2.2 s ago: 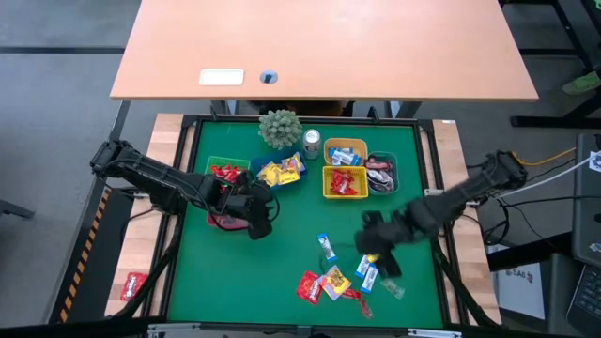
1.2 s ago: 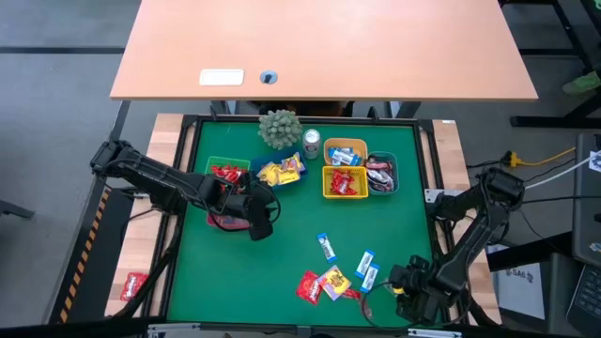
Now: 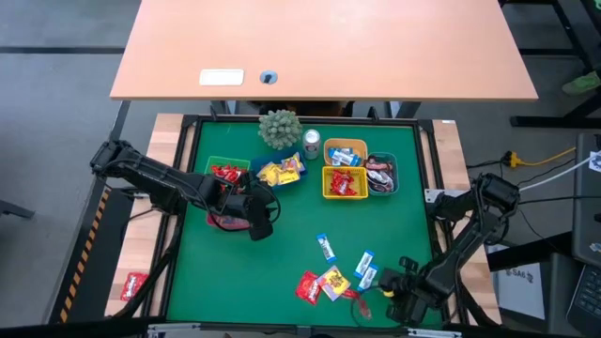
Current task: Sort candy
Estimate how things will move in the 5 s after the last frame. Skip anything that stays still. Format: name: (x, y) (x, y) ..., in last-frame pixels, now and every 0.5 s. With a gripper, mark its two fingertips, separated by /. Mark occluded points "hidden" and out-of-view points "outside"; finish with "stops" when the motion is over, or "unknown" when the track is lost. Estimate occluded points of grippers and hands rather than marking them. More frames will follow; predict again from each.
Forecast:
clear-wrapped greenish candy: hidden hidden hidden (263, 209) (247, 210) stops
robot's left gripper: (274, 199)/(277, 209) (274, 199)/(277, 209) (273, 210)/(274, 220) (270, 237)/(270, 247) (270, 243)/(269, 254) (271, 243)/(269, 254) (271, 243)/(269, 254) (231, 263)/(234, 271) (224, 254)/(230, 261) (225, 254)/(231, 261) (226, 258)/(228, 261)
robot's right gripper: (388, 290)/(388, 290) (342, 245)/(342, 244) (294, 217)/(294, 217) (265, 206)/(265, 206) (249, 209)/(249, 209) (249, 213)/(249, 206) (253, 211)/(254, 199) (270, 215)/(269, 203) (279, 227)/(277, 215) stops

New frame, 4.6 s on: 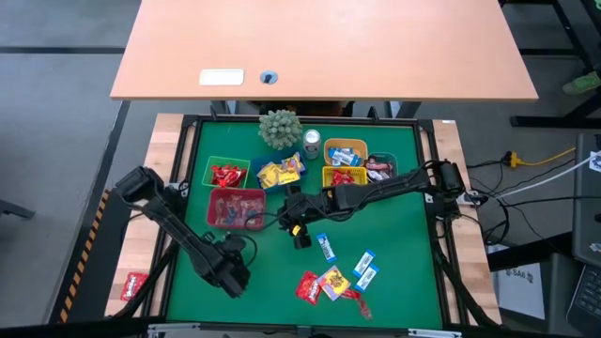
robot's left gripper: (224, 254)/(231, 261) (228, 260)/(229, 261) (247, 244)/(247, 244) (252, 204)/(252, 204) (249, 192)/(251, 198) (249, 191)/(252, 198) (249, 191)/(252, 198) (251, 192)/(253, 198) stops
robot's right gripper: (279, 227)/(278, 215) (289, 230)/(286, 218) (310, 244)/(308, 232) (329, 240)/(331, 228) (330, 243)/(338, 234) (318, 238)/(326, 231) (319, 247)/(328, 239) (322, 251)/(331, 244) (325, 249)/(329, 245) (326, 247)/(329, 243) (336, 199)/(337, 195)

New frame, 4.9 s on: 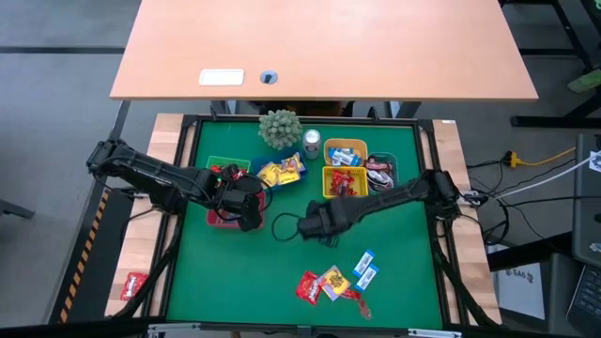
red Skittles packet: (309, 287) (309, 287) (309, 287) (309, 287) (309, 287) (310, 288) (311, 288) (313, 289) (323, 256) (333, 222) (343, 189)
robot's left gripper: (255, 192)/(258, 199) (255, 193)/(258, 199) (258, 194)/(261, 201) (278, 213)/(278, 222) (303, 254)/(299, 267) (302, 289)/(296, 301) (306, 286)/(300, 297) (304, 288)/(300, 296) (303, 288)/(303, 288) (322, 256)/(322, 256) (340, 200)/(340, 200)
robot's right gripper: (332, 215)/(333, 211) (342, 160)/(343, 156) (349, 157)/(350, 153) (347, 158)/(351, 148) (351, 163)/(355, 151) (352, 173)/(355, 160) (351, 189)/(351, 175) (354, 203)/(353, 189) (374, 209)/(375, 195) (370, 234)/(368, 220) (368, 258)/(364, 243)

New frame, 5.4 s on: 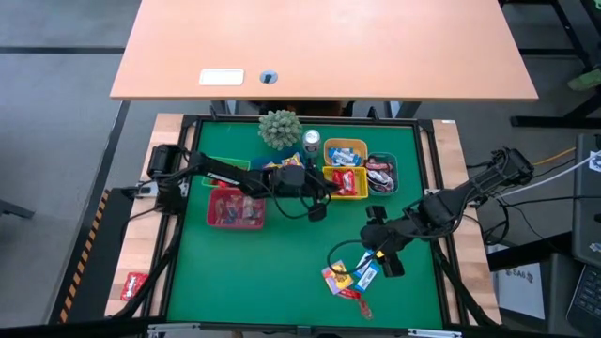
clear-wrapped red candy: (364, 307) (364, 307) (364, 307) (364, 307) (364, 307) hidden hidden hidden (314, 253) (288, 206) (264, 193)
robot's left gripper: (341, 188)/(341, 188) (340, 180)/(341, 185) (340, 180)/(341, 186) (340, 181)/(341, 187) (340, 182)/(341, 187) (340, 182)/(341, 187) (340, 183)/(341, 188) (333, 188)/(334, 194) (291, 207)/(291, 214) (269, 232)/(268, 239) (268, 228)/(268, 235)
robot's right gripper: (366, 258)/(362, 242) (366, 258)/(362, 242) (366, 278)/(369, 265) (366, 304)/(370, 293) (360, 312)/(365, 302) (358, 309)/(364, 298) (359, 305)/(363, 299) (358, 308)/(358, 307) (321, 266)/(321, 265) (285, 202)/(285, 200) (262, 188)/(262, 186)

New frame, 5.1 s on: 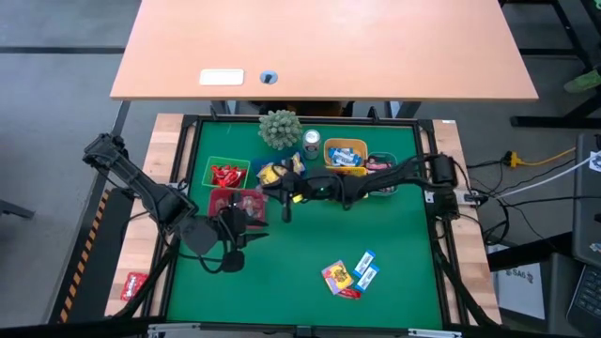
clear-wrapped red candy: (260, 192) (251, 199) (248, 203) stops
robot's left gripper: (268, 228)/(268, 235) (268, 227)/(268, 235) (268, 227)/(268, 235) (268, 227)/(268, 235) (269, 225)/(269, 233) (272, 216)/(273, 223) stops
robot's right gripper: (259, 189)/(259, 188) (251, 196)/(251, 192) (252, 204)/(252, 192) (256, 203)/(257, 191) (333, 238)/(328, 226) (369, 253)/(362, 242) (372, 262)/(365, 251) (367, 265)/(360, 255) stops

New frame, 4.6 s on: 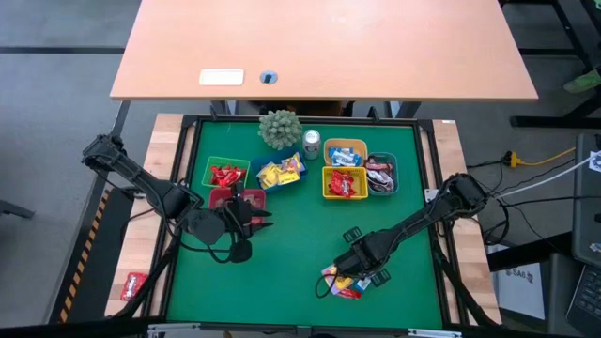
blue and white candy bar: hidden hidden (347, 188) (343, 168) (339, 154) stops
robot's left gripper: (272, 216)/(273, 224) (272, 216)/(273, 224) (272, 216)/(273, 223) (274, 210)/(275, 216) (276, 215)/(277, 222) (291, 224)/(291, 233) (318, 252)/(314, 263) (320, 263)/(315, 271) (326, 272)/(319, 278) (329, 269)/(322, 275) (327, 274)/(320, 280)
robot's right gripper: (364, 264)/(360, 257) (364, 263)/(360, 257) (356, 222)/(354, 215) (352, 163)/(353, 155) (351, 156)/(352, 148) (352, 156)/(354, 142) (351, 159)/(353, 141) (351, 159)/(353, 141) (350, 158)/(352, 140) (349, 158)/(352, 140) (347, 180)/(351, 164)

